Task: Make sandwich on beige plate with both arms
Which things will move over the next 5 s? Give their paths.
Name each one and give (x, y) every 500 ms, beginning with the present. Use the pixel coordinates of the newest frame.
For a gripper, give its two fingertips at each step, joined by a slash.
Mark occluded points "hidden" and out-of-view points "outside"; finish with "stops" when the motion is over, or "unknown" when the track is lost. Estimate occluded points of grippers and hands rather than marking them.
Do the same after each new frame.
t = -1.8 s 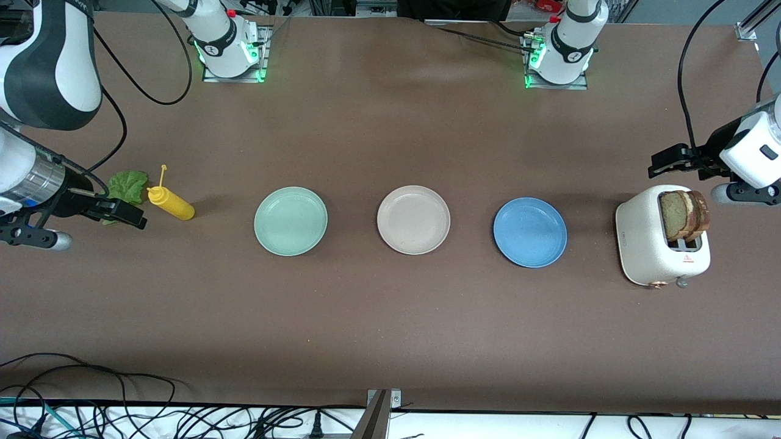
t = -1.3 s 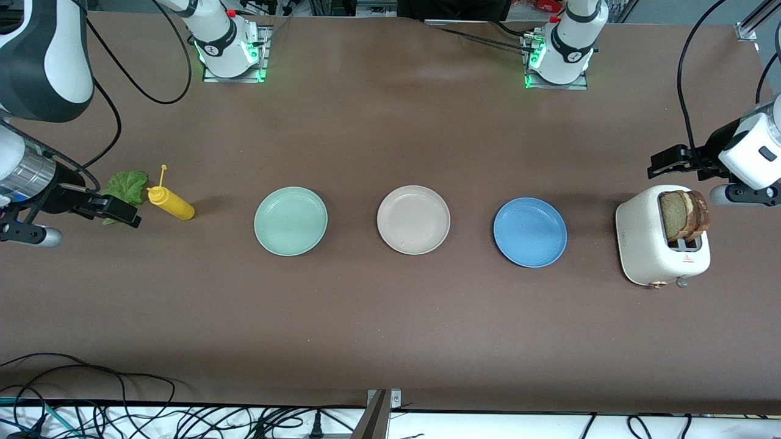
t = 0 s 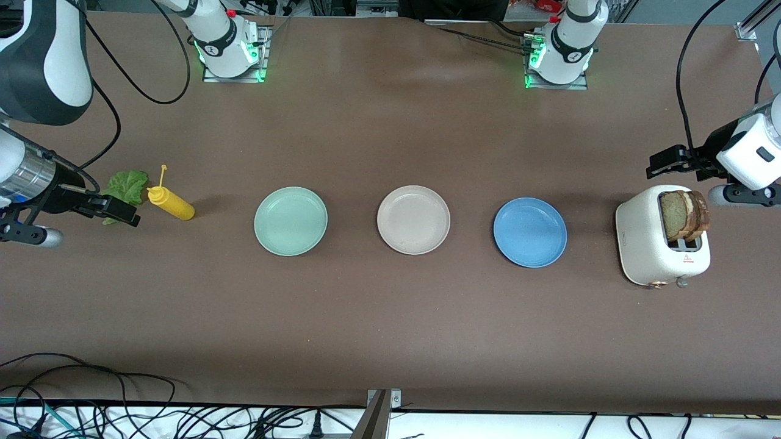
robot's left gripper: (649, 174)/(696, 175) (649, 173)/(695, 175) (649, 173)/(695, 175) (649, 174)/(695, 175) (649, 174)/(695, 175) (648, 174)/(694, 176) (647, 175)/(693, 177) (647, 175)/(693, 177) (647, 175)/(693, 177) (661, 180)/(708, 179) (667, 200)/(710, 196)

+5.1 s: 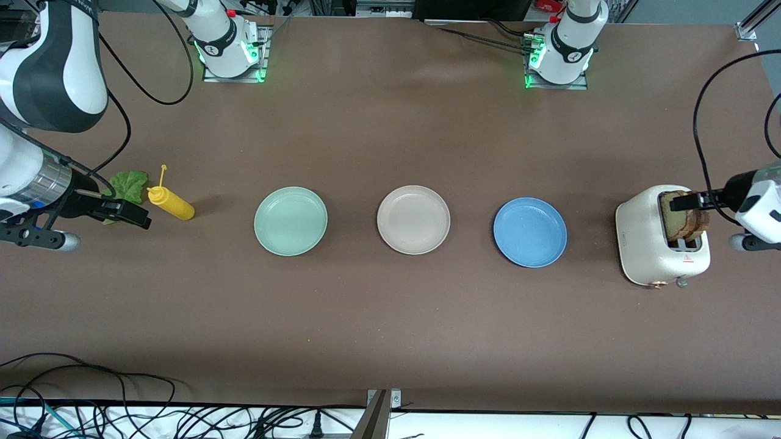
robot's left gripper: (674, 206)/(716, 202) (686, 210)/(727, 208) (677, 215)/(718, 215) (666, 208)/(705, 208) (662, 206)/(700, 205) (659, 207)/(696, 206) (660, 208)/(694, 207) (658, 209)/(693, 208) (657, 210)/(692, 210) (655, 214)/(689, 213) (655, 217)/(684, 216)

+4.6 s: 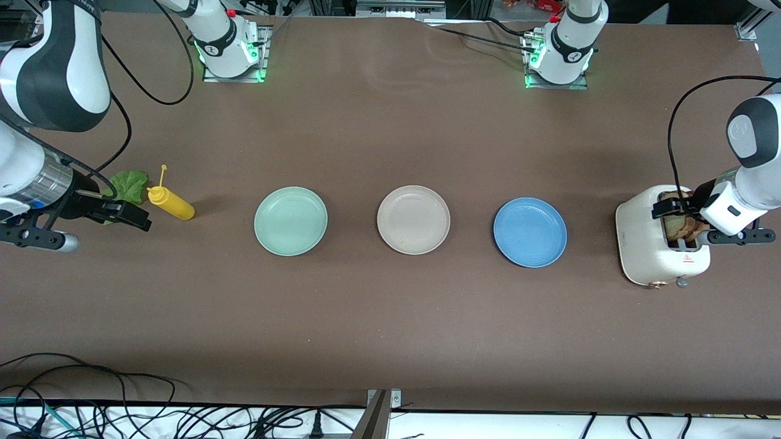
bread slice: (672, 216) (672, 216) (672, 216) (672, 216) (677, 216) (694, 215) (687, 206) (617, 202) (544, 196) (491, 201) (445, 208)
robot's left gripper: (655, 215)/(688, 214) (656, 217)/(683, 216) (670, 216)/(676, 216) (672, 216)/(677, 217) (685, 215)/(689, 216) (707, 211)/(711, 212) (699, 203)/(703, 203) (623, 199)/(627, 200) (555, 196)/(558, 197) (479, 197)/(481, 198) (451, 211)/(452, 211)

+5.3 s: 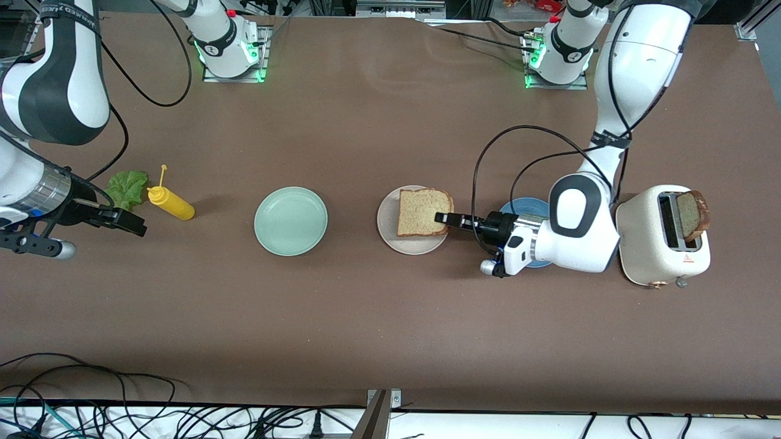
bread slice: (425, 212) (411, 219) (410, 218) (410, 215) (410, 213) (413, 215) stops
robot's left gripper: (436, 216)/(437, 216) (421, 221)/(423, 221) (418, 220)/(420, 220) (420, 216)/(422, 217) (418, 214)/(420, 215) (416, 213)/(429, 217) (432, 218)/(452, 223) (455, 224)/(477, 231) (517, 233)/(546, 238) (579, 227)/(615, 233) (630, 220)/(670, 222)
robot's right gripper: (101, 223)/(142, 232) (101, 223)/(140, 232) (100, 223)/(140, 232) (100, 223)/(140, 232) (100, 223)/(140, 232) (100, 223)/(140, 232) (77, 222)/(120, 231) (29, 222)/(72, 225) (53, 223)/(92, 226) (91, 209)/(124, 214) (98, 201)/(129, 207)

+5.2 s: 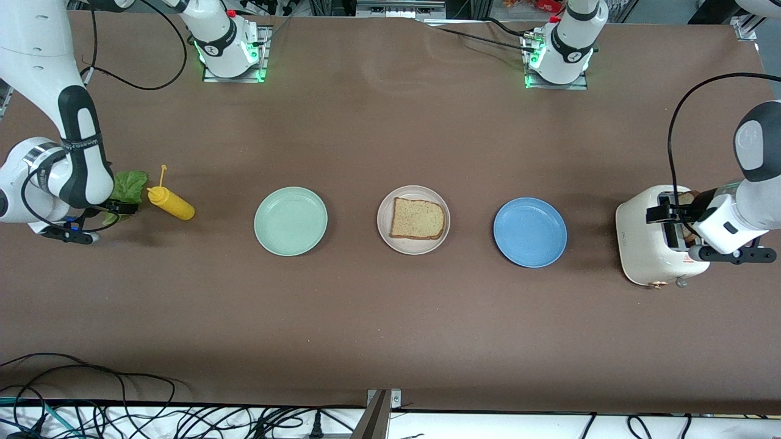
green lettuce leaf: (124, 194) (125, 191) (116, 192) (95, 189) (129, 187) (247, 195) (343, 208) (405, 216) (414, 216) stops
robot's right gripper: (104, 200)/(134, 206) (120, 202)/(130, 204) (122, 205)/(125, 206) (95, 203)/(97, 203) (114, 205)/(117, 205) (256, 212)/(259, 213) (357, 221)/(359, 223) (403, 233)/(404, 235) (404, 231)/(405, 233) (409, 224)/(411, 228) (405, 213)/(416, 235)

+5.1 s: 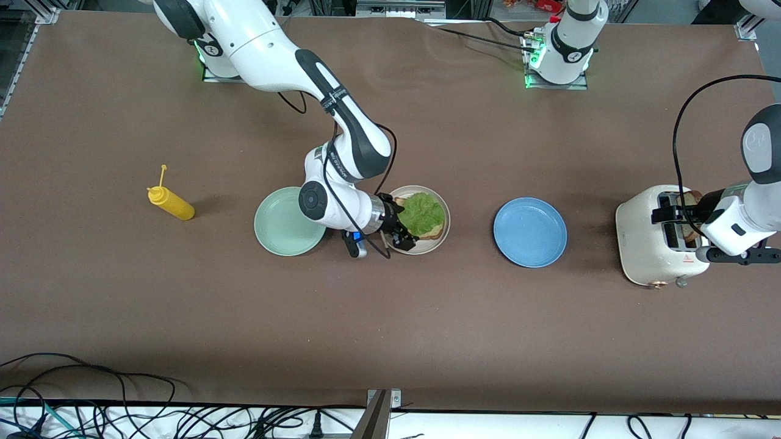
robot's right gripper: (403, 211)/(416, 237) (351, 199)/(370, 229) (221, 191)/(250, 216) (126, 219)/(169, 225) (109, 232)/(155, 232) (107, 238)/(152, 238) (100, 247)/(144, 246) (86, 252)/(132, 247) (73, 254)/(118, 247) (77, 249)/(117, 231) (65, 240)/(89, 211)

